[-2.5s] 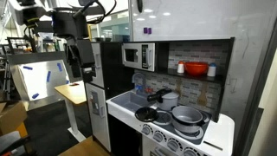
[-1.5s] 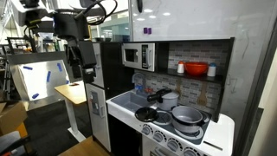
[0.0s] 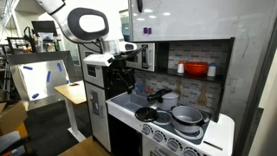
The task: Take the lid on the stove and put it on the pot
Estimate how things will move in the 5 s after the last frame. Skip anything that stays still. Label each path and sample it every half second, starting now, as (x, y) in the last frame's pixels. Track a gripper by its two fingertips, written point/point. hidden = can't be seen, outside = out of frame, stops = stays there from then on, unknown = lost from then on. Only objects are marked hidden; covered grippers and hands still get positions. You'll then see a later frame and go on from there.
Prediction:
gripper: (130, 93)/(117, 89) (137, 98)/(124, 94) (137, 98)/(124, 94) (140, 102)/(126, 98) (147, 104)/(133, 100) (150, 106)/(136, 102) (151, 108)/(137, 103) (152, 109)/(138, 105) (152, 110)/(138, 106) (155, 111)/(141, 106) (156, 113)/(141, 108)

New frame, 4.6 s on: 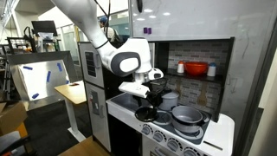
black pot lid: (146, 114) (146, 114) (149, 114) (149, 113) (148, 114) (145, 112) (141, 109) (138, 106) (143, 100) (151, 96) (160, 96)
gripper: (155, 111)/(141, 106) (156, 113)/(142, 109) (154, 111)/(146, 108) (153, 110)/(148, 109) (153, 111)/(148, 109) (146, 113)/(140, 112) (141, 113)/(135, 111) (141, 103)/(136, 102) (147, 95)/(142, 94) (158, 90)/(152, 89) (165, 91)/(159, 90)

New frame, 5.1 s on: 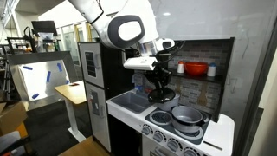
black pot lid: (162, 95) (162, 95) (163, 96) (174, 96) (178, 98) (180, 100) (182, 102) (183, 103) (186, 106) (188, 109) (187, 111)
gripper: (165, 91)/(160, 90) (165, 91)/(160, 90) (166, 91)/(160, 90) (177, 92)/(171, 91) (184, 94)/(178, 93) (185, 97)/(179, 95) (187, 98)/(180, 96) (188, 99)/(181, 97) (190, 102)/(184, 100) (194, 106)/(187, 104) (192, 106)/(186, 104)

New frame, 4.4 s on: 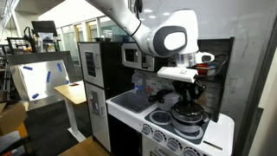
gripper: (193, 105)/(186, 103) (193, 107)/(186, 105) (191, 107)/(185, 104) (191, 109)/(184, 107) (191, 109)/(185, 107) (193, 110)/(183, 106) (198, 109)/(179, 103) (201, 104)/(181, 98) (200, 100)/(179, 95) (178, 104)/(158, 96) (149, 106)/(130, 98)

